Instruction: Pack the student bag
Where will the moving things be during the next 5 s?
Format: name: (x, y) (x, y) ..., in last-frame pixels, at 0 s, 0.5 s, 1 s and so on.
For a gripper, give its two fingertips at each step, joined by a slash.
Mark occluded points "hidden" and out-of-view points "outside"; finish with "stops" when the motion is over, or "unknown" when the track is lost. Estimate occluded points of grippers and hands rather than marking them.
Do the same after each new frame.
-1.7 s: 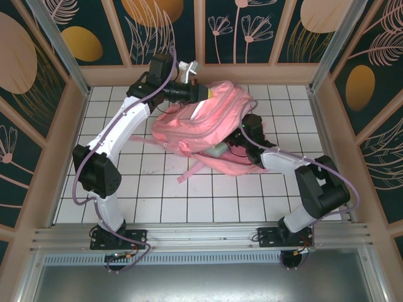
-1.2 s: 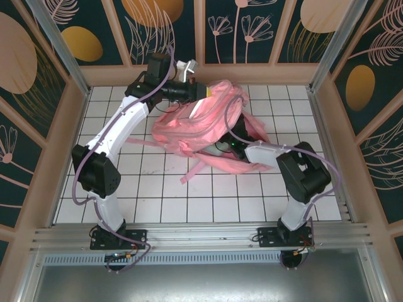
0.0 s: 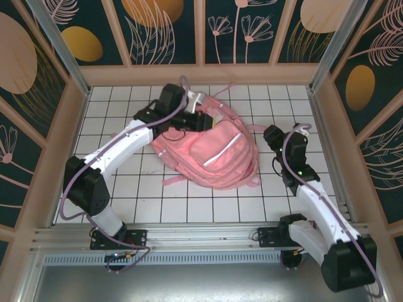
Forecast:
pink backpack: (207, 143) (206, 143) (203, 142) (201, 139) (195, 133) (188, 127) (183, 122) (183, 122) (183, 121) (184, 122) (185, 123)
robot's left gripper: (212, 123)/(214, 123) (174, 131)/(187, 127) (147, 160)/(162, 150) (155, 135)/(168, 125) (147, 110)/(165, 101) (129, 108)/(149, 97) (135, 140)/(153, 130) (140, 161)/(157, 153) (141, 172)/(157, 164) (146, 173)/(162, 164) (148, 154)/(165, 146)
robot's right gripper: (271, 128)/(280, 136) (257, 143)/(266, 150) (245, 153)/(255, 157) (233, 167)/(242, 169) (195, 174)/(206, 174) (166, 159)/(176, 158) (228, 126)/(236, 130) (231, 131)/(239, 137) (226, 129)/(232, 133) (231, 134)/(231, 135) (230, 145)/(234, 147)

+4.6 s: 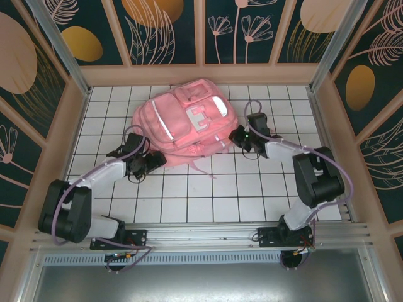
robot's left gripper: (148, 171)/(163, 162) (148, 151)/(164, 144) (154, 157)/(171, 153) (158, 162)/(174, 160) (161, 161)/(177, 159) (160, 159)/(176, 157) (168, 159)/(181, 159) (184, 158)/(190, 158) (180, 157)/(191, 157) (184, 161)/(196, 162) (182, 156)/(193, 156)
robot's right gripper: (231, 137)/(231, 137) (227, 145)/(233, 147) (214, 147)/(224, 145) (218, 160)/(226, 152) (215, 162)/(219, 151) (213, 155)/(213, 155) (216, 144)/(216, 143) (213, 147)/(213, 147) stops

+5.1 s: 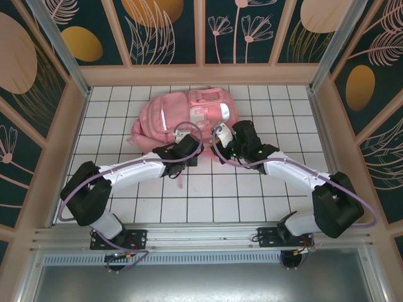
pink backpack: (186, 123) (185, 124) (183, 125) (184, 126) (187, 127) (190, 128) (192, 128) (195, 128) (208, 129) (213, 129) (215, 129)
robot's left gripper: (184, 153)/(191, 153) (185, 152)/(186, 152) (181, 158)/(182, 158) (183, 164)/(183, 164) (195, 166)/(196, 166) (202, 168)/(202, 168) (200, 165)/(200, 165) (196, 167)/(197, 167) (192, 168)/(193, 168) (193, 169)/(193, 169) (202, 169)/(202, 169)
robot's right gripper: (211, 147)/(211, 146) (210, 146)/(210, 146) (211, 147)/(211, 147) (211, 148)/(216, 143) (218, 147)/(223, 148) (212, 152)/(217, 162) (213, 151)/(213, 152) (221, 151)/(221, 151) (239, 148)/(239, 149) (236, 140)/(240, 149) (220, 161)/(225, 169)

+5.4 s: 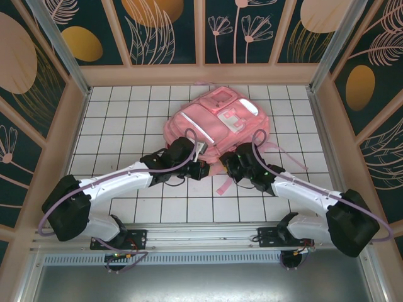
pink backpack: (217, 130) (221, 130) (229, 132) (224, 126) (221, 124) (217, 122) (213, 120) (215, 120) (218, 121) stops
robot's left gripper: (209, 170)/(210, 170) (206, 169)/(206, 169) (194, 167)/(194, 167) (192, 164)/(193, 164) (200, 160)/(200, 161) (214, 160)/(214, 160) (214, 161)/(214, 161) (212, 160)/(212, 160) (201, 159)/(202, 159) (198, 158)/(198, 158) (216, 161)/(217, 161)
robot's right gripper: (222, 159)/(224, 164) (233, 157)/(234, 157) (253, 158)/(253, 158) (245, 145)/(247, 147) (240, 123)/(249, 129) (225, 148)/(230, 156) (221, 148)/(224, 153) (227, 149)/(228, 150) (240, 148)/(240, 148) (246, 140)/(251, 148) (237, 146)/(241, 159)

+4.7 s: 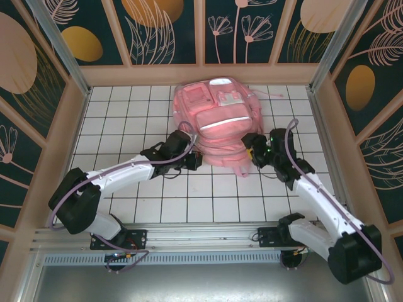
pink backpack: (219, 123) (221, 122) (223, 121) (225, 120) (226, 120) (227, 120) (227, 120) (227, 120) (221, 127) (216, 137) (215, 140)
robot's left gripper: (201, 160)/(201, 160) (223, 160)/(224, 161) (224, 162)/(225, 162) (220, 161)/(220, 161) (212, 158)/(213, 158) (206, 154)/(206, 154) (199, 152)/(200, 152) (196, 152)/(204, 152) (169, 128)/(186, 127) (147, 120)/(171, 117) (142, 116)/(165, 111)
robot's right gripper: (243, 140)/(247, 150) (241, 147)/(244, 161) (235, 150)/(238, 159) (237, 153)/(237, 153) (242, 151)/(242, 151) (244, 150)/(244, 150) (246, 150)/(246, 150) (245, 151)/(245, 151) (230, 157)/(230, 157) (188, 185)/(200, 182) (225, 135)/(239, 136)

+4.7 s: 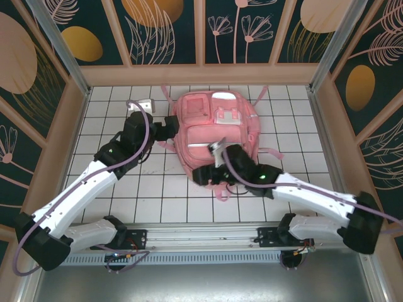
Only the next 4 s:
robot's left gripper: (148, 120)/(173, 117) (137, 116)/(158, 109) (108, 121)/(130, 110) (100, 132)/(122, 123) (105, 140)/(127, 135) stops
robot's right gripper: (193, 174)/(205, 170) (237, 130)/(251, 133) (227, 144)/(236, 144) (240, 129)/(261, 131) (251, 121)/(276, 118) (279, 139)/(300, 144) (272, 137)/(293, 140) stops

